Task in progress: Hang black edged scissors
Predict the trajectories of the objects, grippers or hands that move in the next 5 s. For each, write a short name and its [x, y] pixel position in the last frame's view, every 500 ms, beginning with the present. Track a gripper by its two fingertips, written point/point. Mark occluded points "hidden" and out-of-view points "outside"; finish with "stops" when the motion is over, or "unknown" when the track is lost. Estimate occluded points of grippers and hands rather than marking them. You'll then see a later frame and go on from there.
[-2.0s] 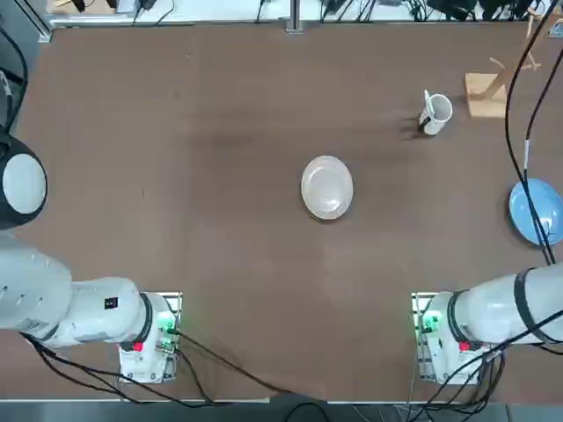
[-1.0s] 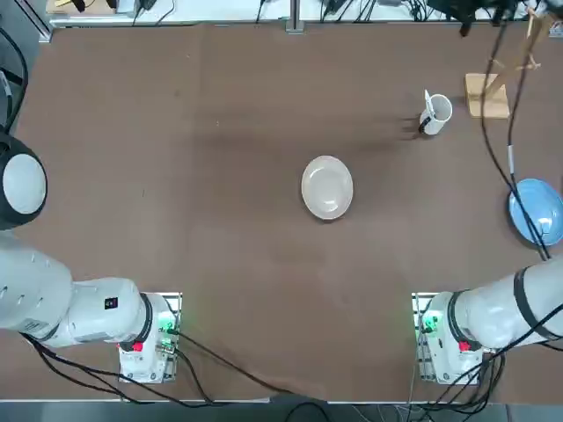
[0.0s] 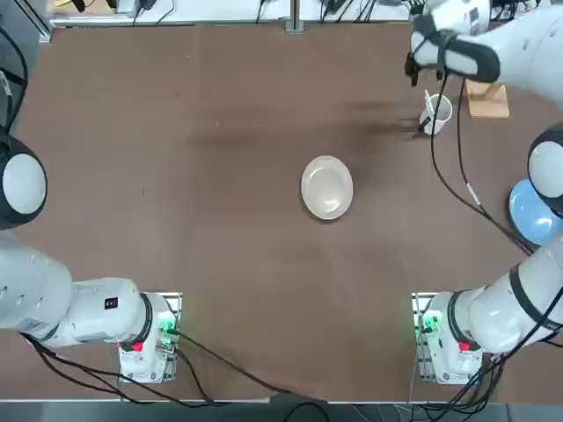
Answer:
white-handled scissors with black blades: [428, 109] [428, 109] [428, 109] [428, 109] [430, 104] [434, 93] [442, 65] [461, 49] [484, 38] [507, 27] [518, 22]
right gripper: [413, 86]/[439, 79] [415, 104]/[440, 96] [421, 105]/[439, 100] [425, 105]/[433, 102] [428, 99]/[435, 96] [433, 87]/[438, 85] [441, 59]/[447, 57] [461, 35]/[467, 33] [488, 23]/[493, 22] [515, 11]/[520, 10] [526, 7]/[531, 6]

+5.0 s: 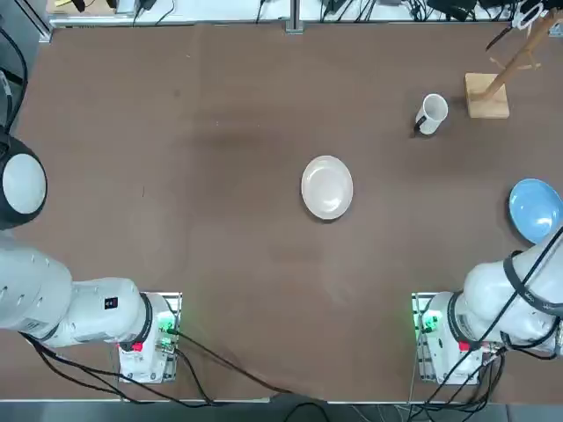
white-handled scissors with black blades: [518, 22] [515, 25] [517, 29] [519, 32] [522, 40] [526, 47] stops
right gripper: [526, 7]/[531, 6] [523, 10]/[529, 9] [525, 14]/[530, 13] [527, 19]/[532, 18] [530, 27]/[535, 26] [531, 31]/[539, 33] [527, 20]/[546, 33] outside outside outside outside

